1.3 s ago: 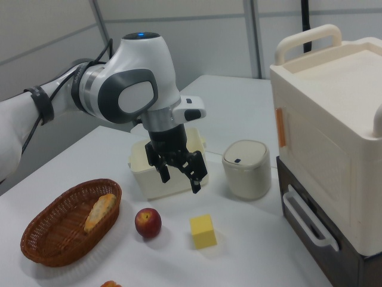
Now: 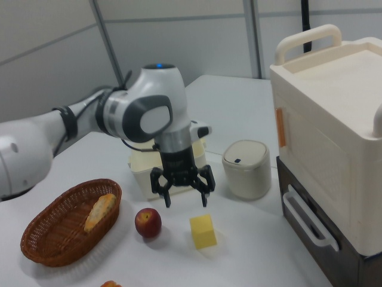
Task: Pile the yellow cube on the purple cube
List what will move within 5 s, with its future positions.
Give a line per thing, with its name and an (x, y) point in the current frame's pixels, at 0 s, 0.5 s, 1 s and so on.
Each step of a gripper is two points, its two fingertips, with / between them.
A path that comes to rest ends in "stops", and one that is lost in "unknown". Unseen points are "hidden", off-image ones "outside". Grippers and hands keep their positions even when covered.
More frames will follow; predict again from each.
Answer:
yellow cube: (203, 231) (203, 231) (203, 226) (202, 218) (212, 230) (226, 248) (236, 261) hidden hidden hidden hidden
gripper: (204, 205)/(171, 206) (215, 222)/(183, 226) (216, 228)/(192, 232) (212, 218)/(193, 221) (222, 205)/(202, 205) (241, 222)/(219, 218) outside/(229, 278) outside outside outside outside

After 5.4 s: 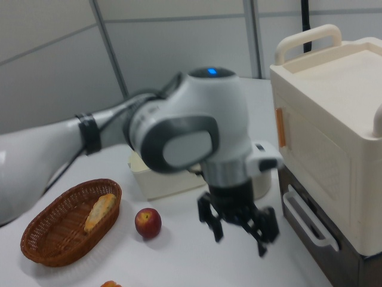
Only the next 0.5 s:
gripper: (263, 255)/(223, 242) (216, 200)/(181, 195)

